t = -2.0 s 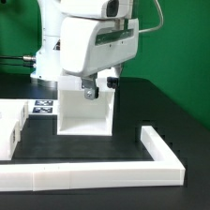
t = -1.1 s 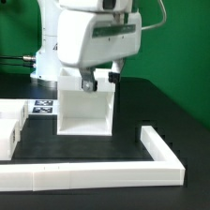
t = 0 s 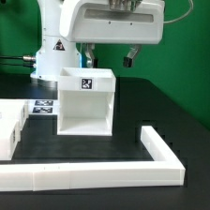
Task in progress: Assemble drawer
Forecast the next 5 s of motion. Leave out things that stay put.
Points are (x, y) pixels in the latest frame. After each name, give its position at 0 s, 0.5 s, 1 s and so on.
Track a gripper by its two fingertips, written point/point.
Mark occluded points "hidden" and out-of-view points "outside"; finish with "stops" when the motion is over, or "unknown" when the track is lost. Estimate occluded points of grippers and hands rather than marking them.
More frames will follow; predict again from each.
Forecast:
white drawer housing box: (86, 102) (86, 102) (86, 102) (86, 103) (86, 103) (86, 105) (87, 113) (88, 118) (84, 117) (91, 116) (102, 115)
gripper: (96, 67)/(125, 66) (96, 71)/(126, 71) (97, 80)/(127, 79) (107, 80)/(118, 80) (112, 80)/(114, 80) (111, 80)/(113, 80) (117, 90)/(119, 90) (117, 93)/(119, 93) (116, 93)/(118, 93) (118, 95)/(120, 95) (123, 95)/(124, 96)

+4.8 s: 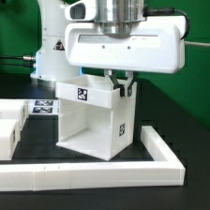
white drawer housing box: (96, 115) (111, 115) (114, 114) (114, 113) (118, 115) (121, 119) (125, 119) (125, 120) (125, 126) (131, 130) (133, 131)
gripper: (120, 95)/(122, 95) (122, 94)/(123, 95) (124, 94)/(125, 95) (117, 90)/(118, 90) (123, 92)/(124, 92) (126, 101)/(126, 102) (128, 101)/(128, 101) (132, 101)/(133, 102) (128, 108)/(129, 109) (133, 111)/(134, 111) (136, 111)/(137, 112)

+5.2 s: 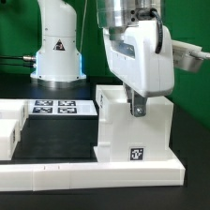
gripper: (135, 111)/(138, 113) (132, 107)/(144, 118) (125, 92)/(147, 100) (118, 80)/(141, 84) (74, 74)/(112, 74) (40, 84)/(81, 81) (30, 97)/(68, 94) (19, 111)/(56, 110) (19, 112)/(56, 111) outside/(30, 121) outside/(31, 133)

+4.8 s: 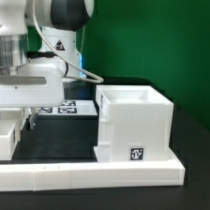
white drawer with knob: (7, 139) (7, 139) (8, 139) (10, 139) (10, 139) (12, 136) (18, 126) (25, 130) (31, 134) (37, 137) (42, 140)
gripper: outside/(23, 128) (1, 137)/(38, 137) (9, 138)/(30, 137) (17, 138)/(21, 138) (17, 138)/(21, 138) (24, 135)/(27, 135) (33, 123)/(36, 123) (34, 124)/(36, 123) (32, 124)/(33, 123) (28, 129)/(28, 128) (28, 131)/(28, 130)

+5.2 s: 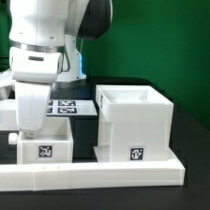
white drawer with knob: (44, 142) (50, 141) (52, 142) (56, 144) (62, 146) (73, 148) (77, 149) (84, 149) (85, 150) (88, 150) (88, 151)
gripper: (31, 134)/(31, 132) (37, 135)/(37, 134) (36, 136)/(37, 135) (43, 138)/(43, 137) (46, 139)/(46, 138) (55, 141)/(55, 140) (56, 143)/(56, 141) (63, 143)/(63, 142) (66, 143)/(66, 142) (71, 143)/(71, 142) (73, 144)/(73, 143)

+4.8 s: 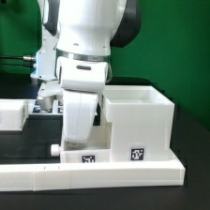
white drawer with knob: (88, 151) (88, 151) (88, 151) (88, 151) (88, 151) (88, 151) (91, 151) (97, 150) (105, 150) (111, 150) (122, 150)
gripper: (73, 144)/(73, 143) (72, 145)/(72, 142) (71, 140)/(70, 126) (36, 130)/(36, 114) (27, 136)/(27, 119) (15, 145)/(17, 126) (37, 148)/(39, 129) (46, 149)/(46, 129) (61, 149)/(58, 131) (64, 150)/(59, 132) (77, 150)/(70, 132)

